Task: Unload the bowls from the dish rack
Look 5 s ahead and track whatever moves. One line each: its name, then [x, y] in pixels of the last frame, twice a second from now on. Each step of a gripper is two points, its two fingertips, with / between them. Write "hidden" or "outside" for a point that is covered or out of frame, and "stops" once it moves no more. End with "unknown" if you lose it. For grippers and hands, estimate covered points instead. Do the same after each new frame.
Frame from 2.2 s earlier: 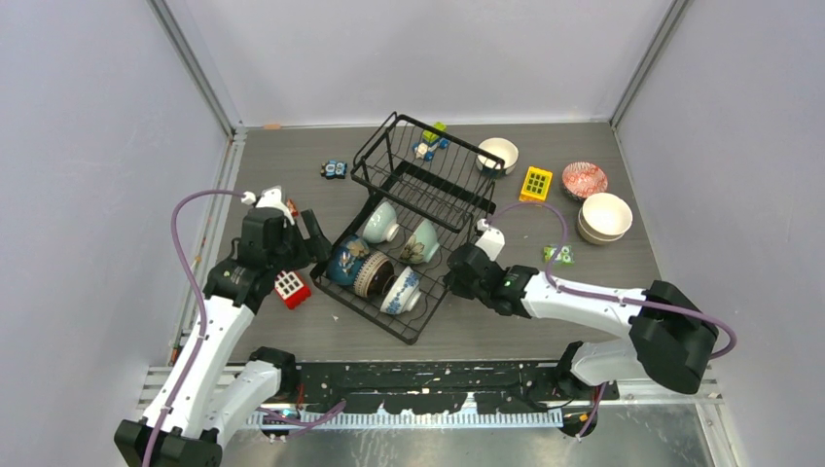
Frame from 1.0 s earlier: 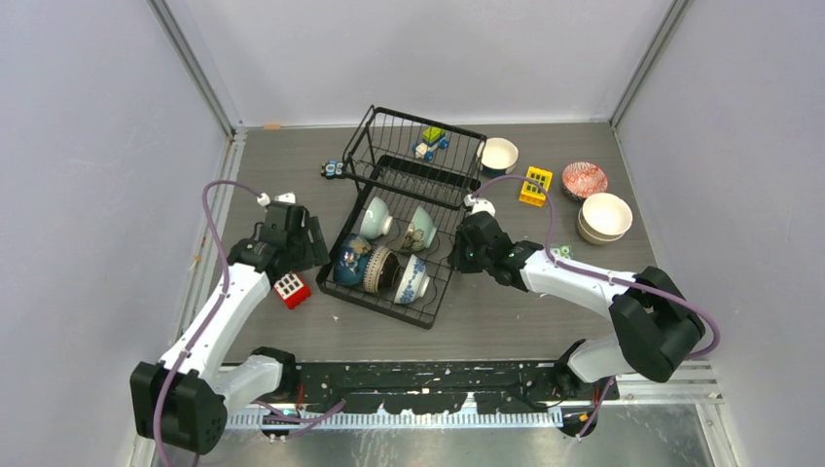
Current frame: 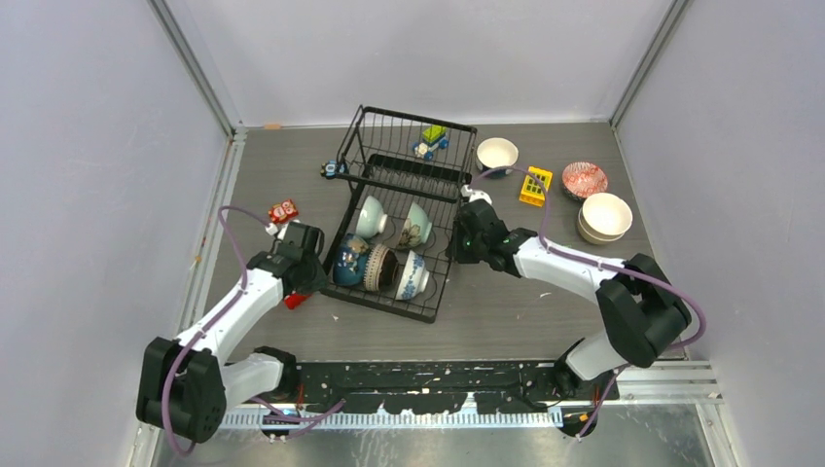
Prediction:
black wire dish rack: [397, 214] [386, 210] [387, 204] [392, 199] [396, 196] stops
blue and white floral bowl: [412, 276] [411, 270] [420, 261] [427, 254] stops
brown patterned bowl: [382, 268] [380, 267] [390, 261] [397, 256] stops
dark blue bowl: [351, 261] [348, 264] [359, 263] [368, 258] stops
pale green flower bowl: [415, 226] [405, 221] [407, 213] [410, 208] stops
robot's left gripper: [320, 287]/[325, 284] [320, 294]/[325, 291] [335, 291]/[340, 288] [342, 287]/[347, 285] [345, 284]/[350, 281] [345, 280]/[350, 278] [339, 278]/[344, 276] [308, 274]/[340, 261] [361, 242]/[389, 241] [408, 246]/[429, 244] [416, 243]/[434, 240]
robot's right gripper: [450, 252]/[454, 252] [441, 241]/[445, 240] [446, 226]/[450, 226] [448, 232]/[461, 231] [462, 239]/[485, 241] [479, 252]/[502, 255] [477, 254]/[502, 257] [476, 241]/[508, 250] [487, 253]/[516, 261] [484, 258]/[512, 266] [484, 258]/[509, 266]

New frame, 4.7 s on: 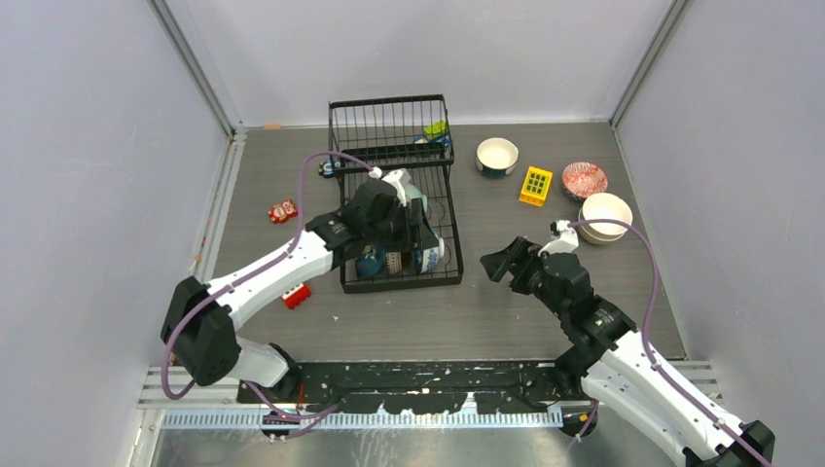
robot's left gripper: [417, 243]/[436, 242] [421, 242]/[436, 240] [424, 248]/[435, 246] [430, 250]/[436, 249] [434, 247]/[434, 247] [431, 248]/[432, 248] [426, 249]/[427, 249] [422, 246]/[422, 246] [424, 240]/[424, 239] [424, 233]/[425, 233] [424, 241]/[425, 242]
robot's right gripper: [483, 258]/[509, 267] [484, 259]/[509, 266] [485, 259]/[510, 267] [485, 260]/[510, 267] [484, 261]/[509, 268] [484, 261]/[509, 268] [478, 265]/[504, 272] [474, 266]/[500, 272] [474, 266]/[499, 272] [475, 264]/[500, 270] [490, 236]/[520, 240]

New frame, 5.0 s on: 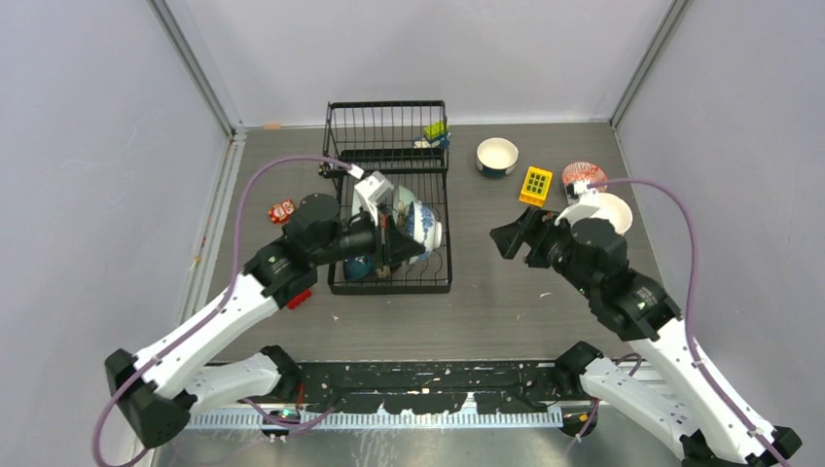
blue and white floral bowl: [423, 232] [428, 286] [424, 306] [423, 315] [423, 316] [422, 317] [431, 306] [459, 283] [465, 275] [463, 277] [458, 276]
robot's left gripper: [423, 246]/[423, 246] [424, 317]/[424, 318] [408, 324]/[407, 325] [406, 330]/[405, 331] [406, 332]/[405, 333] [404, 334]/[404, 335] [412, 308]/[396, 346] [380, 275]/[404, 316] [417, 275]/[458, 281] [427, 272]/[447, 272] [426, 271]/[439, 271]
robot's right gripper: [491, 232]/[523, 236] [485, 237]/[519, 233] [465, 289]/[492, 275] [441, 290]/[464, 277] [439, 293]/[453, 284] [440, 297]/[443, 295] [447, 291]/[448, 290] [487, 268]/[489, 267] [494, 270]/[495, 270] [488, 275]/[490, 275] [482, 276]/[483, 276]

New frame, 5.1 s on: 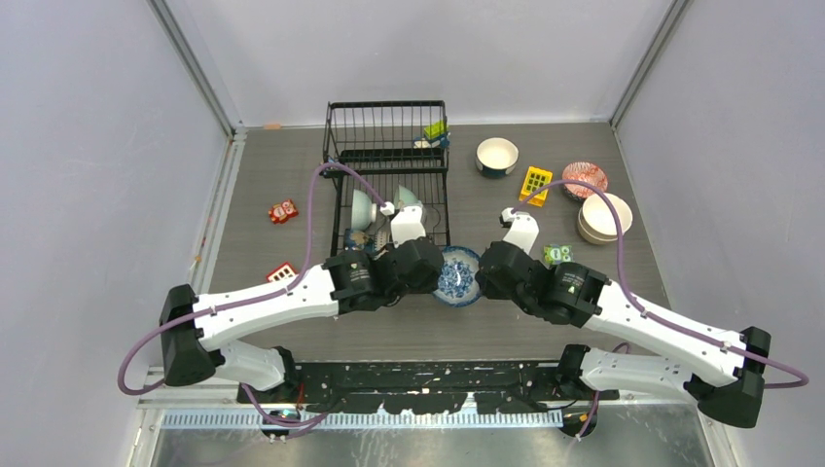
blue and white floral bowl: [456, 276] [456, 276] [455, 275] [454, 278] [453, 278] [483, 249] [514, 219] [502, 214] [496, 207] stops
robot's left gripper: [427, 271]/[437, 271] [427, 272]/[437, 272] [430, 273]/[432, 273] [429, 276]/[430, 276] [422, 276]/[433, 276] [384, 261]/[426, 260] [331, 271]/[373, 271] [328, 285]/[367, 282] [325, 294]/[361, 288] stops
robot's right gripper: [480, 276]/[482, 276] [479, 275]/[480, 276] [475, 273]/[482, 273] [468, 270]/[481, 270] [476, 274]/[477, 274] [511, 249]/[512, 249] [540, 231]/[542, 232] [523, 225]/[524, 226] [517, 219]/[518, 220] [511, 213]/[518, 218] [507, 205]/[529, 221]

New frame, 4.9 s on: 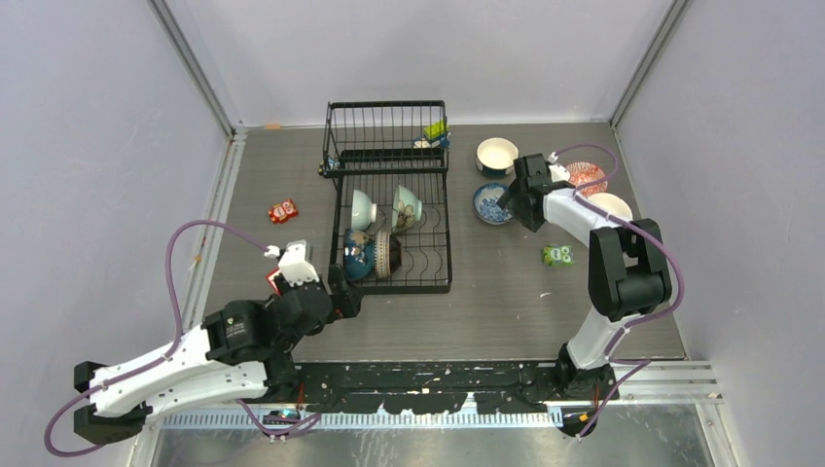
robot's left gripper: [325, 296]/[362, 290] [324, 282]/[365, 284] [340, 259]/[378, 257] [326, 256]/[352, 242] [337, 251]/[349, 238] [335, 252]/[348, 239] [370, 249]/[390, 245] [366, 260]/[389, 253] [372, 266]/[395, 260] [380, 258]/[401, 253] [386, 257]/[400, 255]
robot's right gripper: [506, 207]/[526, 223] [514, 178]/[547, 197] [494, 243]/[522, 254] [470, 254]/[492, 263] [465, 256]/[485, 263] [462, 258]/[482, 265] stops

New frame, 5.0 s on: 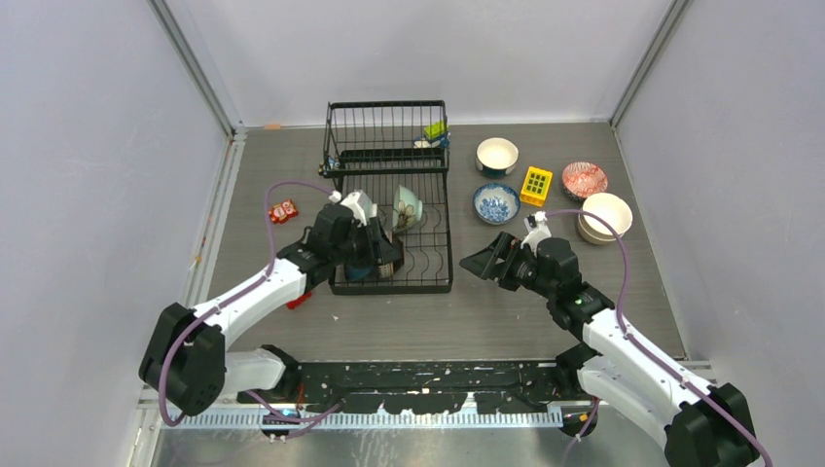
brown patterned bowl: [391, 254] [395, 254] [398, 254] [397, 255] [394, 258] [394, 258] [395, 256] [397, 251] [395, 247] [399, 257] [403, 268]
robot's left gripper: [386, 257]/[400, 255] [391, 257]/[397, 256] [395, 256]/[399, 255] [394, 257]/[398, 256] [392, 258]/[396, 257] [397, 252]/[397, 252] [398, 250]/[398, 250] [400, 244]/[400, 244] [395, 241]/[396, 241] [391, 250]/[392, 250] [403, 283]/[404, 285]
robot's right gripper: [462, 262]/[482, 270] [462, 262]/[482, 269] [462, 263]/[482, 271] [461, 263]/[482, 271] [462, 264]/[482, 273] [462, 264]/[482, 273] [462, 264]/[482, 272] [463, 264]/[483, 272] [466, 254]/[488, 261] [477, 238]/[503, 244] [489, 227]/[520, 232]

